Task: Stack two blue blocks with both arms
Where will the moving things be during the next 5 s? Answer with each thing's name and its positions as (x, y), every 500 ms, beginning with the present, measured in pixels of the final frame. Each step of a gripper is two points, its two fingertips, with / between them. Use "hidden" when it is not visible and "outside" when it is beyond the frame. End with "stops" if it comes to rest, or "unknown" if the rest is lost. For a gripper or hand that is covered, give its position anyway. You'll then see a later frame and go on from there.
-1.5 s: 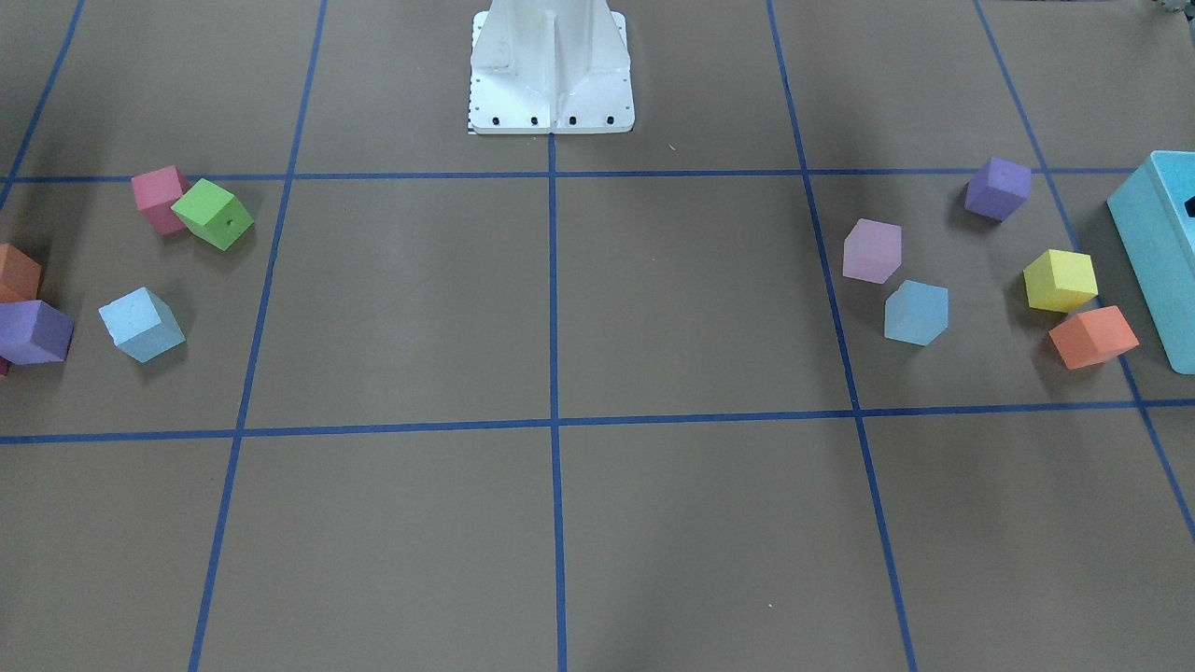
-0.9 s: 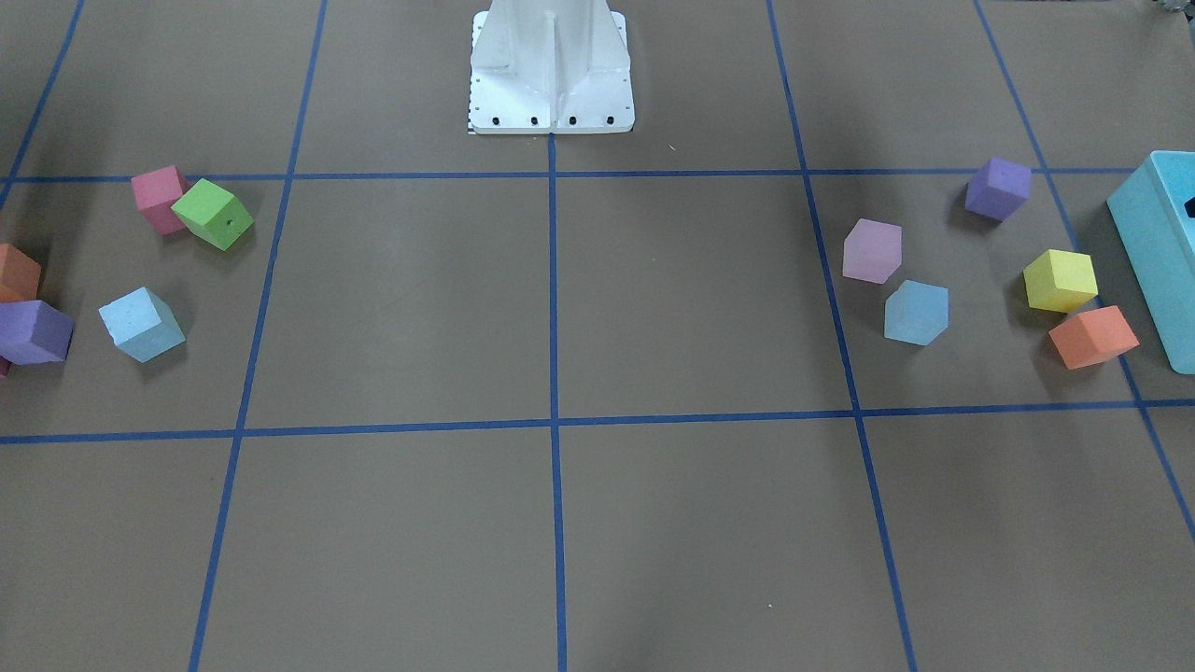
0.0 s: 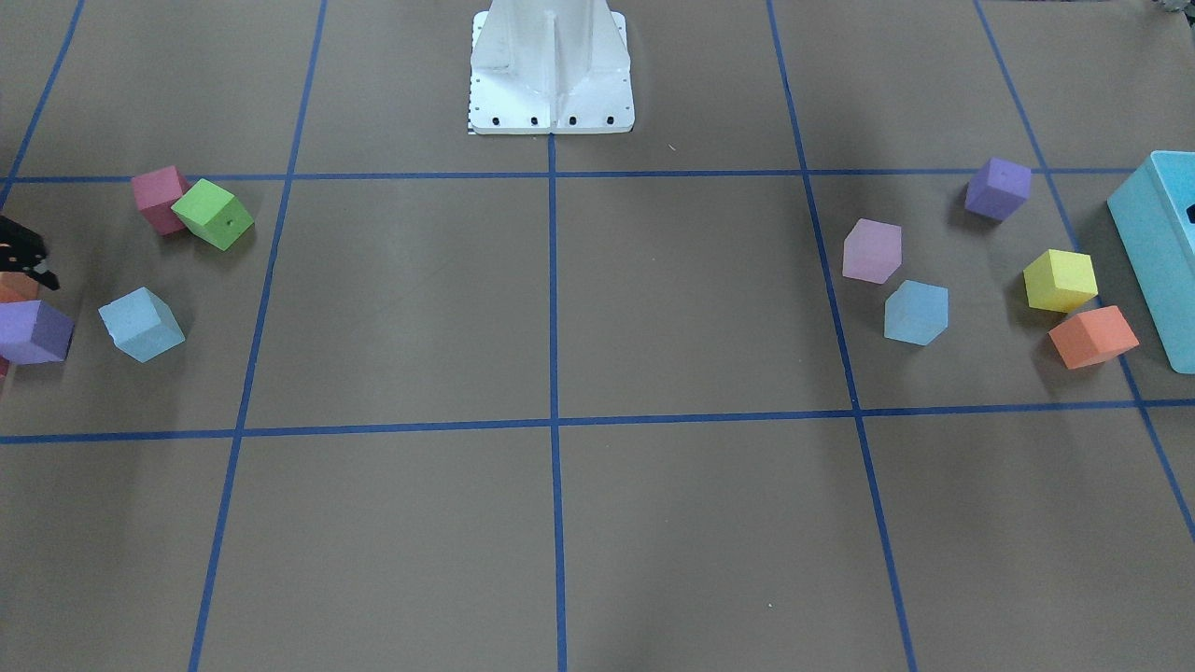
light blue block: (142, 325) (142, 325) (142, 325) (142, 325) (142, 324) (154, 323) (225, 326) (295, 330) (379, 319) (467, 302) (555, 286)
robot's right gripper: (53, 287)/outside (165, 302)/(93, 338) (164, 317)/(92, 350) (173, 315)/(104, 347) (180, 314)/(114, 344) (181, 316)/(133, 339) (175, 324)/(133, 343) (283, 336)/(238, 349) (481, 317)/(439, 319) (569, 297)/(530, 296) (578, 290)/(540, 289)

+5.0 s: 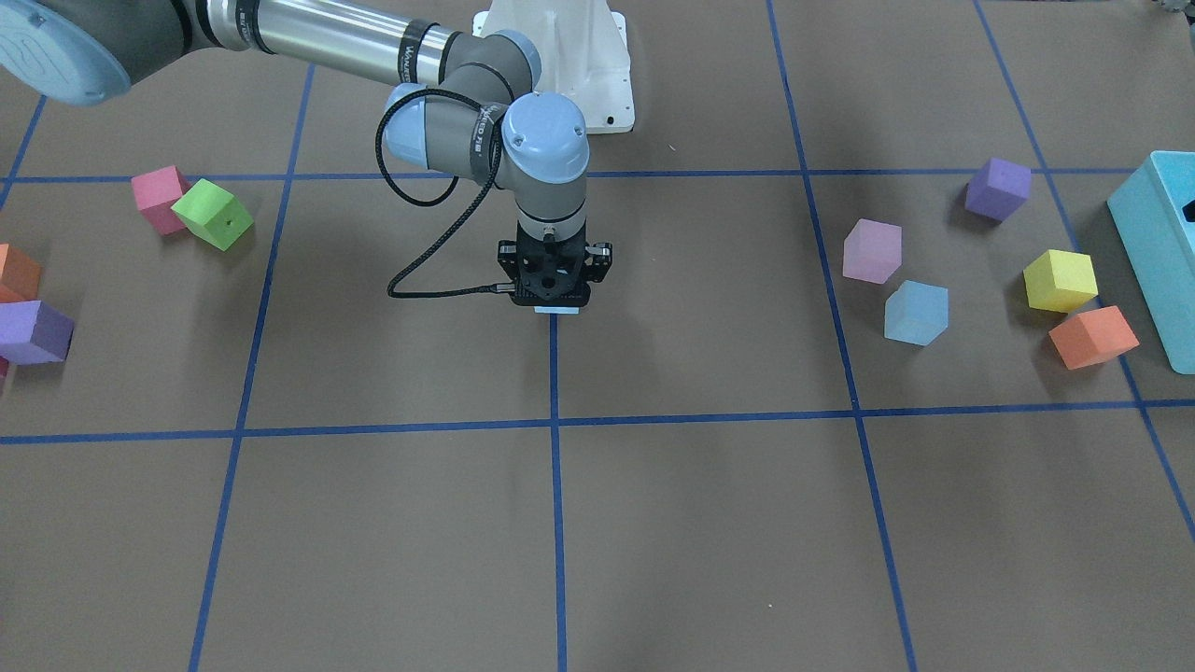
robot's left gripper: outside/(1193, 214) outside/(1193, 214) outside/(1193, 213) outside/(1193, 214) outside outside outside outside/(1145, 265) (1098, 305)/(1030, 286) (996, 312)/(933, 293) (963, 311)/(901, 293)
robot's right gripper: (578, 290)/(540, 289) (572, 293)/(533, 294) (578, 293)/(527, 295) (589, 284)/(522, 287) (506, 299)/(431, 304) (269, 314)/(184, 327) outside outside outside stops

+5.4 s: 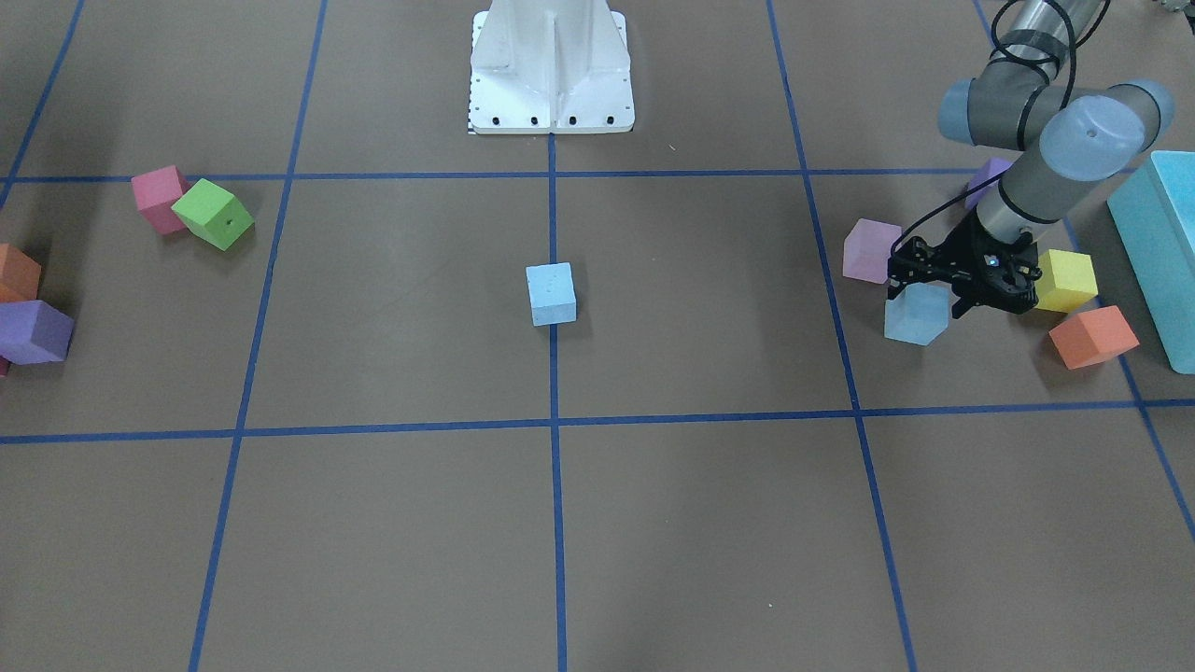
light blue block: (917, 312) (915, 313) (853, 307) (759, 298) (664, 288) (603, 282) (547, 276) stops
robot's left gripper: (955, 315)/(895, 297) (940, 328)/(882, 312) (919, 325)/(882, 314) (850, 326)/(812, 317) (690, 301)/(649, 299) (573, 279)/(532, 282) stops

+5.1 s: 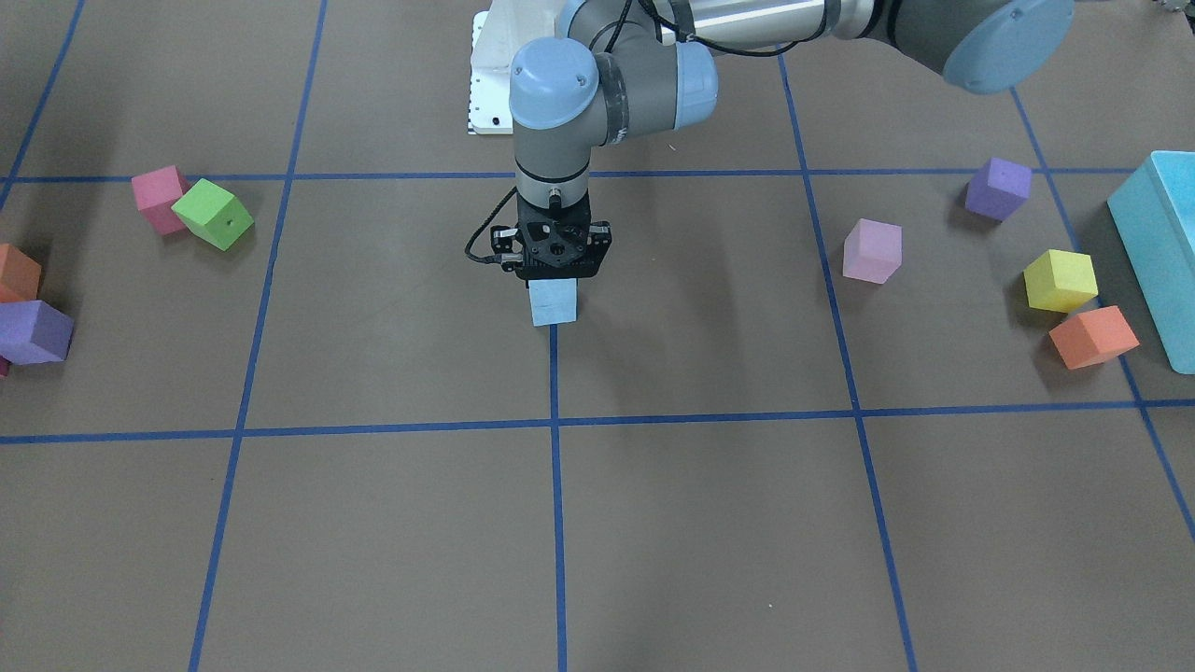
robot's left gripper: (573, 286)/(534, 288) (573, 285)/(534, 287) (578, 283)/(528, 285) (576, 267)/(509, 266) (598, 234)/(524, 232) (741, 259)/(667, 250) (994, 285)/(914, 267) outside/(1179, 255) outside outside outside

